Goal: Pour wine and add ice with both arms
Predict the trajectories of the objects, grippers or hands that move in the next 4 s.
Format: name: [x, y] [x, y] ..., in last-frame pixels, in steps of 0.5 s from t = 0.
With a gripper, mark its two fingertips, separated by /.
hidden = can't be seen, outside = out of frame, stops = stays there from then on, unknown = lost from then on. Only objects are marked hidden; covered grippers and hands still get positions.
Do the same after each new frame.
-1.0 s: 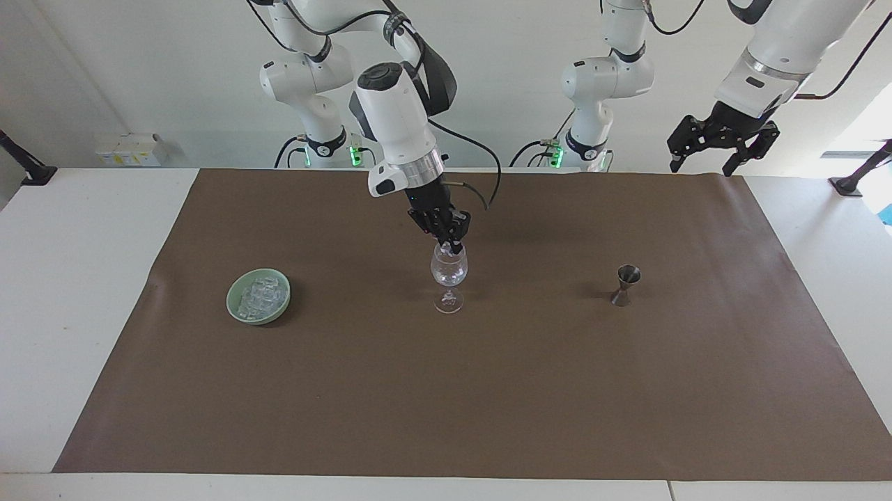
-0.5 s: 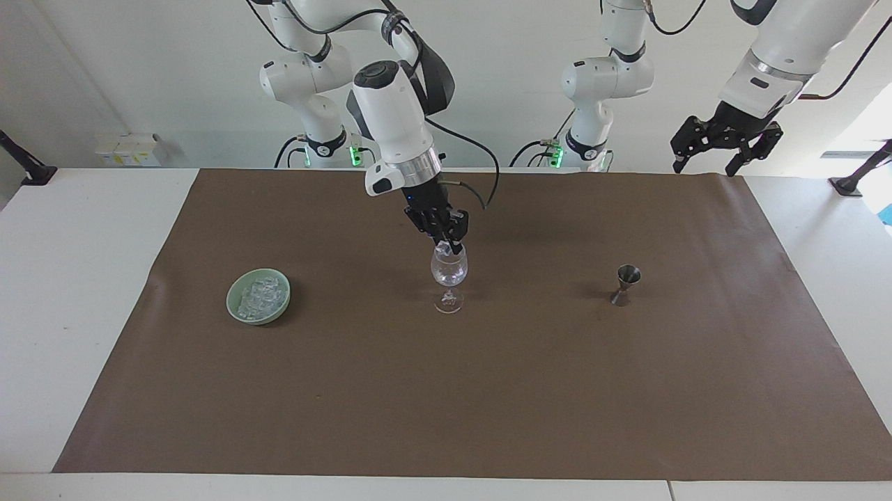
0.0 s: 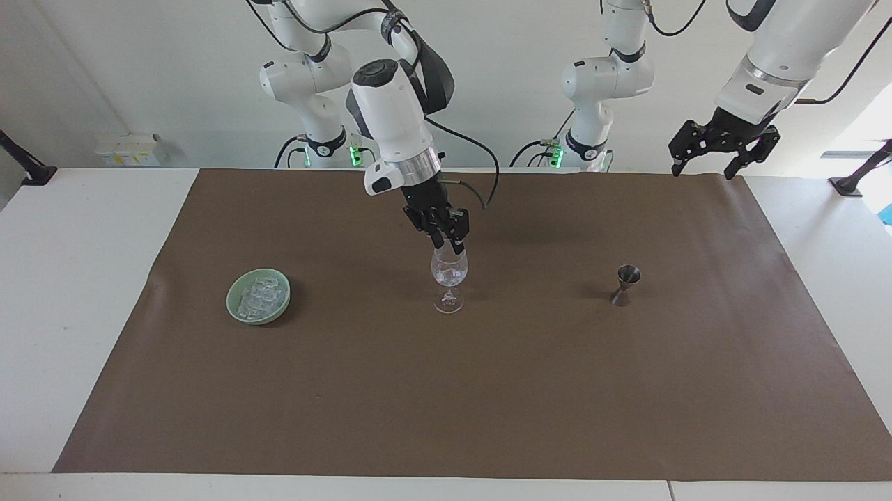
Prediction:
robot's right gripper: [441, 247]/[459, 252] [388, 242]/[419, 249] [296, 226]/[338, 233] [240, 209]/[284, 215] [218, 198]/[263, 206] [206, 196]/[254, 205] [210, 197]/[258, 205] [210, 197]/[258, 205] [202, 194]/[250, 203]

